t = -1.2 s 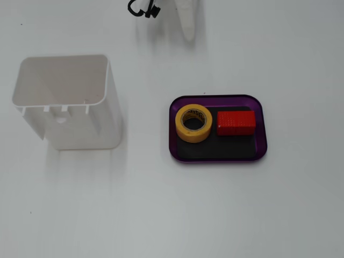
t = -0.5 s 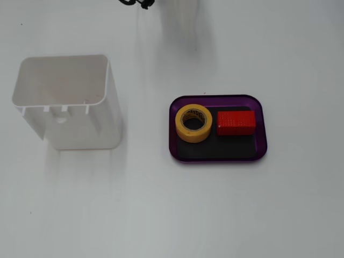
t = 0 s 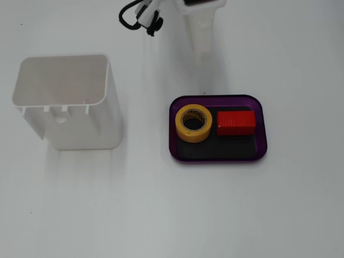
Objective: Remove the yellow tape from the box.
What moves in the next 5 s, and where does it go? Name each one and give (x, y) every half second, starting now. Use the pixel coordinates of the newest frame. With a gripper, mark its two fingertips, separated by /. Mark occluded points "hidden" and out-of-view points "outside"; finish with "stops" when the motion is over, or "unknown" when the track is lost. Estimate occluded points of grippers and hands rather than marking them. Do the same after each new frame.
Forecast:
yellow tape roll: (193, 124) (193, 124) (196, 120) (200, 111) (200, 80) (189, 49) (188, 59) (189, 66) stops
white robot gripper: (204, 55)/(203, 66) (205, 109)/(201, 97) (202, 113)/(200, 103) (200, 110)/(199, 103) (200, 79)/(199, 73) (189, 49)/(188, 44) (188, 59)/(186, 52) (190, 43)/(187, 44) (189, 18)/(187, 35) (186, 32)/(186, 45) (183, 32)/(184, 44)

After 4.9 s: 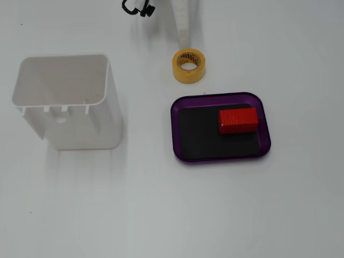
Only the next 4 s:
yellow tape roll: (189, 66) (189, 66) (189, 66) (189, 66) (189, 66) (191, 69) (200, 86) (210, 102) (216, 112)
white robot gripper: (183, 31)/(184, 46) (183, 37)/(183, 39) stops

